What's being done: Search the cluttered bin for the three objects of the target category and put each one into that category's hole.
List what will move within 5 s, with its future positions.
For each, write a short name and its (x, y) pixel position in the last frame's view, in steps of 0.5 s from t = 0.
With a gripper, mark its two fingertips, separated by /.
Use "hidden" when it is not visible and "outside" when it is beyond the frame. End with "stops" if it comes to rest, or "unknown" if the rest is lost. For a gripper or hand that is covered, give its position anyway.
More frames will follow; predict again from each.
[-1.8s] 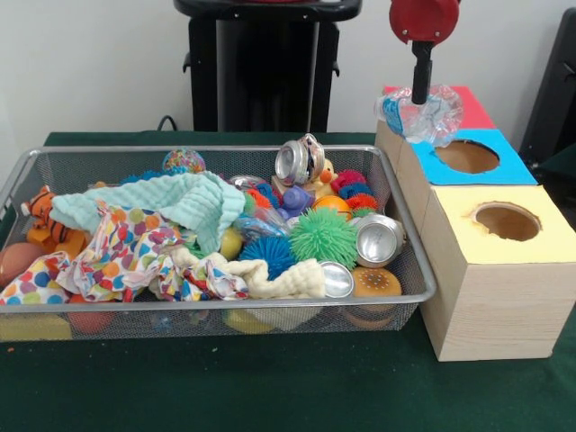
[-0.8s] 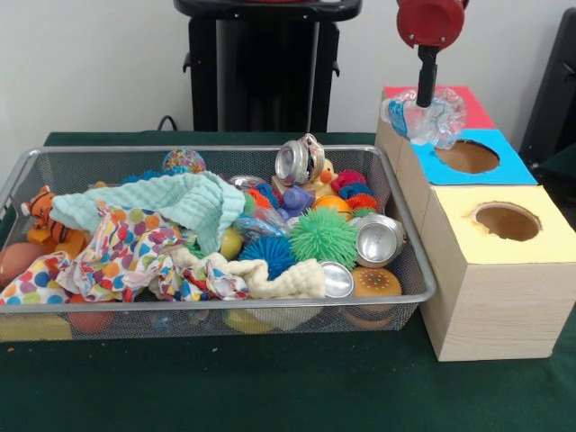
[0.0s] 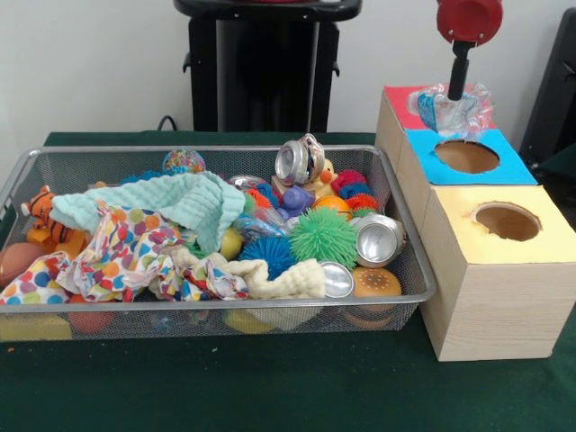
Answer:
crushed clear plastic bottle with blue label: (452, 112) (464, 122) (487, 157) hidden hidden hidden hidden hidden hidden hidden hidden
gripper: (459, 97)/(459, 97) (473, 96)/(473, 101) (478, 93)/(474, 109) (482, 97)/(478, 112) (449, 116)/(438, 132) (291, 250)/(262, 273) (253, 270)/(228, 293) (302, 250)/(284, 273) (313, 213)/(297, 236) (314, 197)/(298, 220) (302, 182)/(286, 205)

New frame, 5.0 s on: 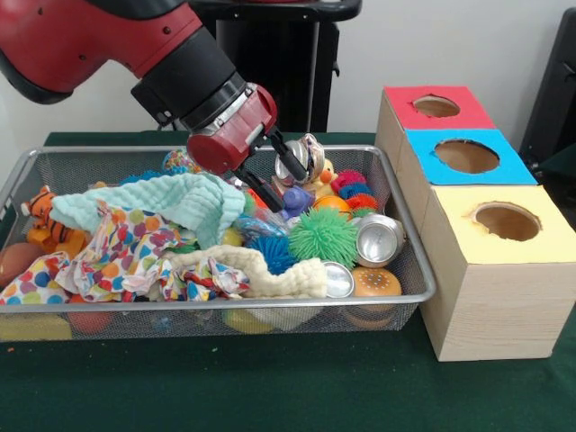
gripper: (302, 183)/(287, 206) (292, 179)/(276, 203) (287, 181)/(270, 205) (281, 187)/(264, 211) (278, 194)/(262, 217) (276, 197)/(259, 220) (277, 199)/(261, 221) (278, 202)/(262, 224) (279, 203)/(263, 225) (282, 206)/(266, 228) (282, 211)/(265, 234)

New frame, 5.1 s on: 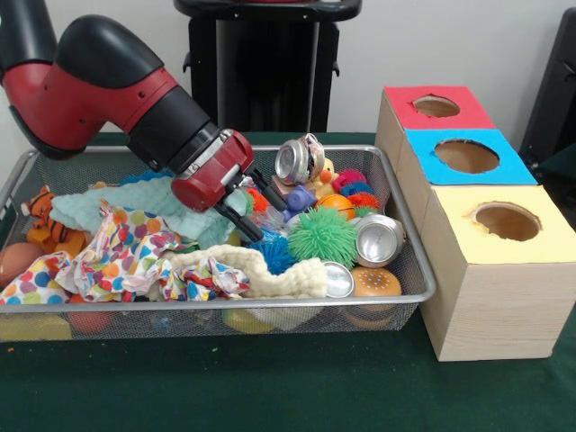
gripper: (282, 213)/(264, 235) (286, 214)/(269, 236) (278, 224)/(277, 225) (280, 223)/(280, 223) (278, 212)/(278, 212) (279, 188)/(279, 188) (279, 181)/(279, 181) (286, 171)/(272, 191) (287, 171)/(273, 192) (295, 171)/(282, 192) (296, 171)/(283, 192)

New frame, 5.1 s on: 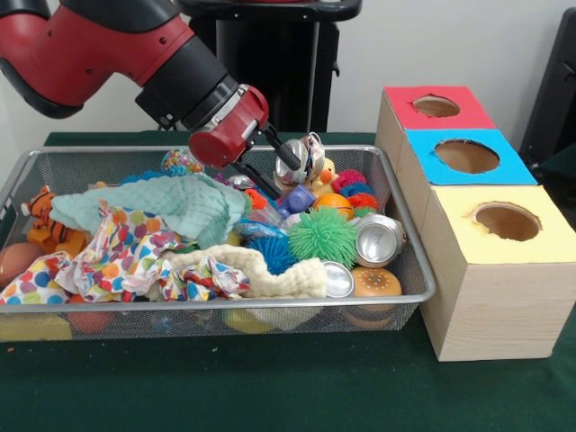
gripper: (297, 171)/(284, 192) (299, 179)/(285, 202) (301, 190)/(287, 213) (301, 195)/(288, 219) (297, 195)/(284, 220) (301, 199)/(289, 224) (299, 212)/(285, 238) (283, 225)/(269, 250) (287, 225)/(275, 249) (288, 230)/(281, 246) (287, 238)/(287, 238)

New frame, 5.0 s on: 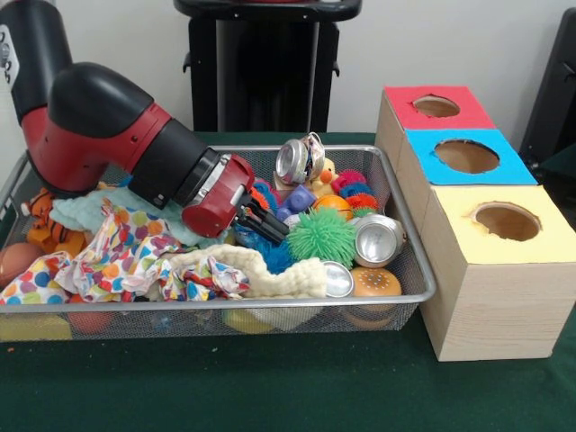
gripper: (287, 238)/(287, 238) (282, 234)/(282, 234) (271, 204)/(271, 204) (258, 191)/(258, 191) (255, 192)/(255, 192) (257, 186)/(249, 203) (256, 186)/(248, 204) (260, 186)/(253, 204) (267, 188)/(260, 207) (271, 192)/(264, 211) (287, 206)/(280, 226)

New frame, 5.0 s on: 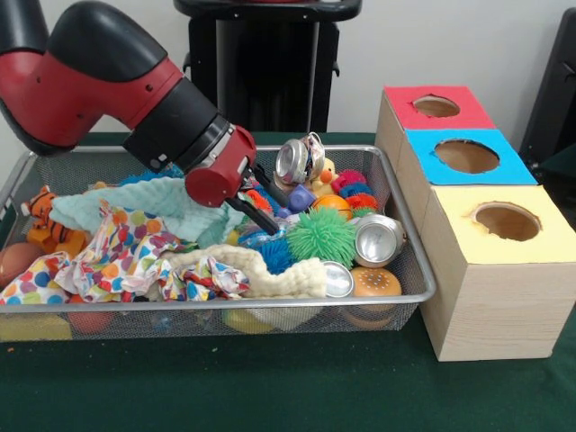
gripper: (287, 206)/(280, 226) (298, 217)/(291, 238) (314, 176)/(315, 198) (308, 157)/(316, 177) (310, 192)/(313, 212) (309, 207)/(308, 227) (303, 201)/(299, 221) (304, 196)/(300, 218) (310, 202)/(305, 225) (303, 211)/(297, 235) (286, 223)/(279, 247)

